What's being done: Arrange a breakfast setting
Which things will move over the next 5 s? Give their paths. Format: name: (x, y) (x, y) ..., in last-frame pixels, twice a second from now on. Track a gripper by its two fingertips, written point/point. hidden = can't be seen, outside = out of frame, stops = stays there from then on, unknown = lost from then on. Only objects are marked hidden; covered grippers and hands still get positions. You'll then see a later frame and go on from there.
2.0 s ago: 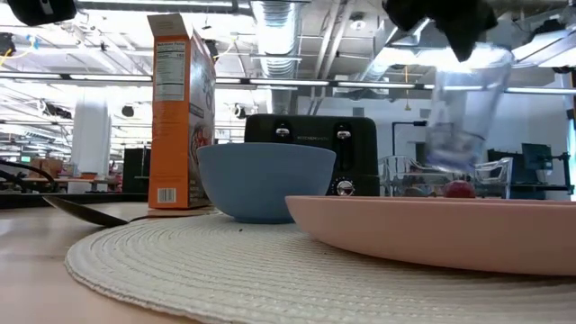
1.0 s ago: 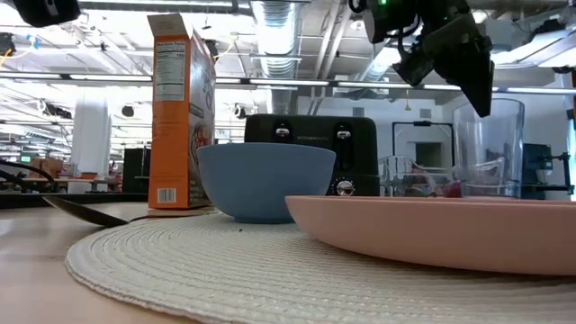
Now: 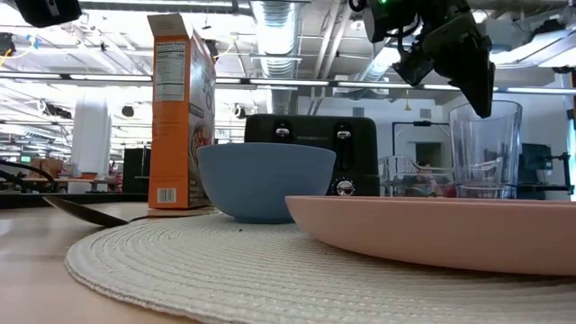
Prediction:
robot's right gripper: (485, 114)/(488, 116) (476, 96)/(481, 103) (460, 26)/(469, 47) outside outside outside/(296, 4) (308, 59)/(323, 71) (305, 113)/(321, 119) (314, 128)/(328, 131) (311, 139)/(323, 141) (321, 135)/(322, 135)

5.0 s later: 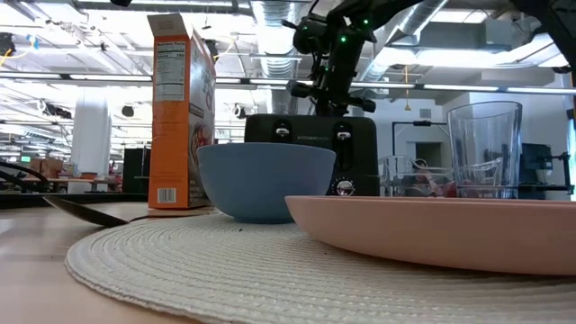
bagel half: hidden (325, 127) (328, 96) hidden hidden hidden (406, 21) (414, 68) (402, 111) (389, 155) (385, 163)
pink plate: (448, 232) (448, 232) (448, 232) (448, 232) (448, 232) (448, 232) (448, 232) (445, 233) (438, 235) (431, 237) (430, 238)
robot's right gripper: (321, 135)/(322, 135) (324, 112)/(325, 112) (326, 82)/(328, 82) (337, 26)/(338, 27) outside outside outside (384, 58)/(387, 61) (380, 109)/(383, 112) (361, 143)/(370, 148) (354, 140)/(371, 153)

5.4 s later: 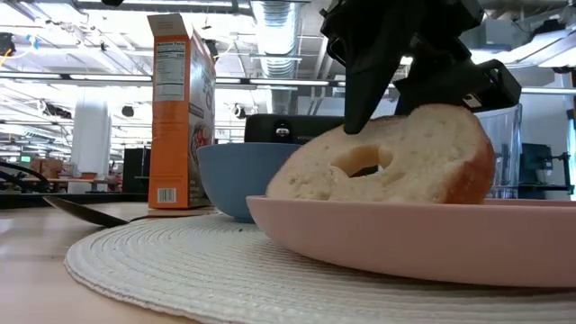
bagel half: (382, 169) (389, 185) (405, 209) stops
robot's left gripper: outside outside outside (47, 3)/outside (47, 45)/(19, 27) (68, 60)/(45, 45) (125, 86)/(120, 73) (130, 88)/(126, 77) stops
robot's right gripper: (345, 134)/(383, 160) (365, 137)/(406, 163) (349, 76)/(387, 99) outside outside outside (348, 4)/(364, 15) (367, 40)/(381, 44) (382, 74)/(399, 76) (406, 123)/(441, 115) (421, 146)/(458, 137)

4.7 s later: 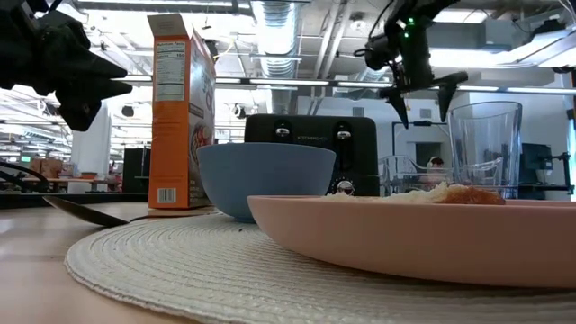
red apple: (459, 193) (459, 193) (459, 193) (459, 193) (459, 193) (459, 193) (458, 193) (454, 191) (441, 155) (416, 102) (393, 59)
robot's right gripper: (409, 129)/(445, 122) (428, 162)/(466, 151) (438, 181)/(475, 170) (444, 192)/(482, 183) (442, 190)/(479, 183) (443, 198)/(480, 191) (448, 198)/(473, 193) (447, 193)/(469, 189) (430, 156)/(453, 156) (403, 96)/(424, 104) (377, 40)/(396, 61)

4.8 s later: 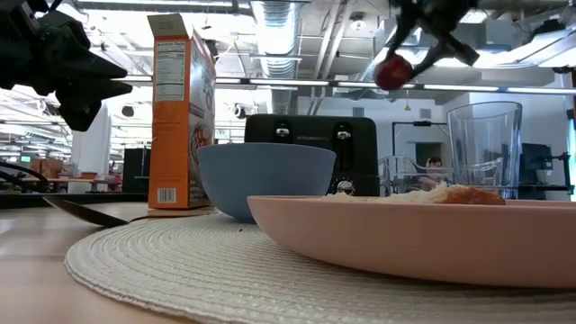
red apple: (393, 73) (392, 39) (435, 63) (463, 109) (469, 139) (477, 158) (489, 174) (493, 181) stops
robot's right gripper: (383, 64)/(402, 79) (382, 19)/(403, 47) (421, 28)/(453, 64) (441, 80)/(482, 117) (445, 117)/(493, 155) (451, 128)/(513, 172) (417, 39)/(477, 107) outside outside outside/(444, 32) (485, 27)/(450, 67)

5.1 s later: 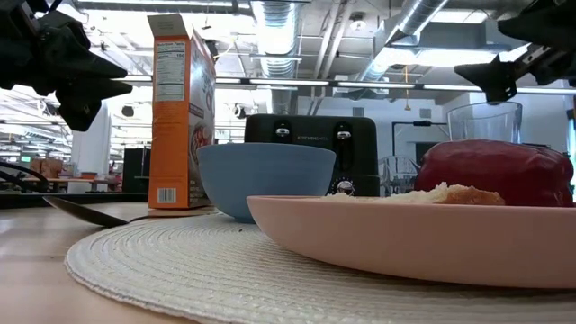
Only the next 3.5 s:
robot's left gripper: (130, 89)/(125, 77) (135, 79)/(130, 67) (142, 71)/(138, 58) stops
robot's right gripper: (493, 28)/(453, 69) (505, 30)/(457, 69) (506, 40)/(458, 77) (505, 51)/(458, 85) stops

